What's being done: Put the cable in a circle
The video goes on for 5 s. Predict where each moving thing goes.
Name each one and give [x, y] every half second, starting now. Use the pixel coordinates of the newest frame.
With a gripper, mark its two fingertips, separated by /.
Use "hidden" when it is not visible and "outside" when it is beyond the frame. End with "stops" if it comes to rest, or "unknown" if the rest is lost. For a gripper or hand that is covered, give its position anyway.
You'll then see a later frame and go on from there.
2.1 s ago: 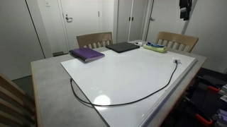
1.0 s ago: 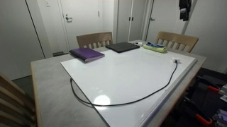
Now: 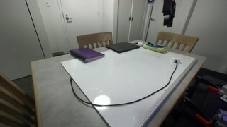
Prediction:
gripper: [169, 26]/[166, 25] [156, 34]/[152, 33] [147, 40]/[142, 40] [143, 46]/[138, 47] [142, 47]/[137, 49] [139, 50]/[133, 52] [127, 57]/[118, 61] [113, 62]/[102, 67] [100, 68]/[87, 74] [90, 70]/[75, 76] [89, 70]/[73, 76]

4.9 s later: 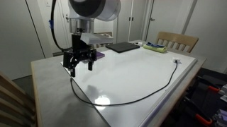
black cable with white charger: [133, 89] [133, 89] [133, 89] [133, 89] [133, 89] [133, 89] [131, 89] [131, 89] [132, 87] [134, 83] [138, 81]
gripper: [89, 70]/[74, 76] [86, 75]/[67, 80] [81, 82]/[60, 87] [76, 85]/[53, 89] [76, 90]/[53, 95] [74, 91]/[55, 95] [69, 91]/[63, 92] [67, 91]/[67, 91] [69, 85]/[69, 85] [78, 72]/[78, 72] [91, 64]/[91, 64]

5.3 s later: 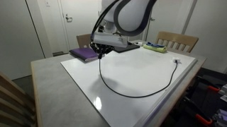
black cable with white charger: [140, 79] [142, 77] [143, 77] [145, 77] [148, 77] [149, 77] [150, 75] [150, 74] [150, 74] stops
gripper: [100, 58]/[99, 58] [106, 54]/[105, 54] [107, 53]/[107, 53] [121, 54]/[120, 54] [129, 58]/[129, 58] [133, 58]/[133, 58] [136, 60]/[135, 60] [139, 61]/[139, 60] [139, 61]/[138, 61] [139, 61]/[139, 61] [140, 61]/[140, 60]

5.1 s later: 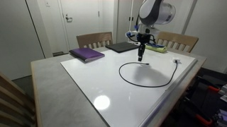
gripper: [140, 61]/[140, 60] [144, 60]/[144, 56] [157, 57]/[152, 54] [161, 56]/[153, 54] [164, 56]/[154, 54] [169, 54]/[156, 55] [173, 51]/[159, 54] [175, 51]/[161, 54] [179, 51]/[165, 54] [183, 53]/[169, 55] [185, 59]/[172, 58]

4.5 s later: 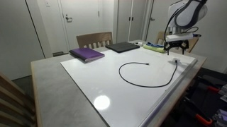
black cable with white charger: [148, 73] [149, 73] [149, 73] [149, 73] [148, 73] [146, 72] [145, 72] [145, 72] [144, 72] [143, 72] [142, 71]
gripper: [182, 54]/[169, 55] [185, 59]/[172, 58] [187, 60]/[174, 59] [183, 61]/[176, 61] [178, 61]/[171, 61] [169, 58]/[163, 59] [166, 58]/[160, 59] [157, 57]/[152, 59] [156, 57]/[151, 59] [148, 57]/[145, 59] [140, 55]/[139, 57]

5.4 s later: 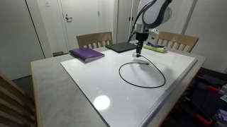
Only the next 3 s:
gripper: [139, 54]/[138, 57] [134, 56]/[136, 59] [132, 57]/[134, 60] [128, 60]/[132, 63] [127, 63]/[133, 66] [127, 65]/[133, 68] [122, 60]/[133, 65]

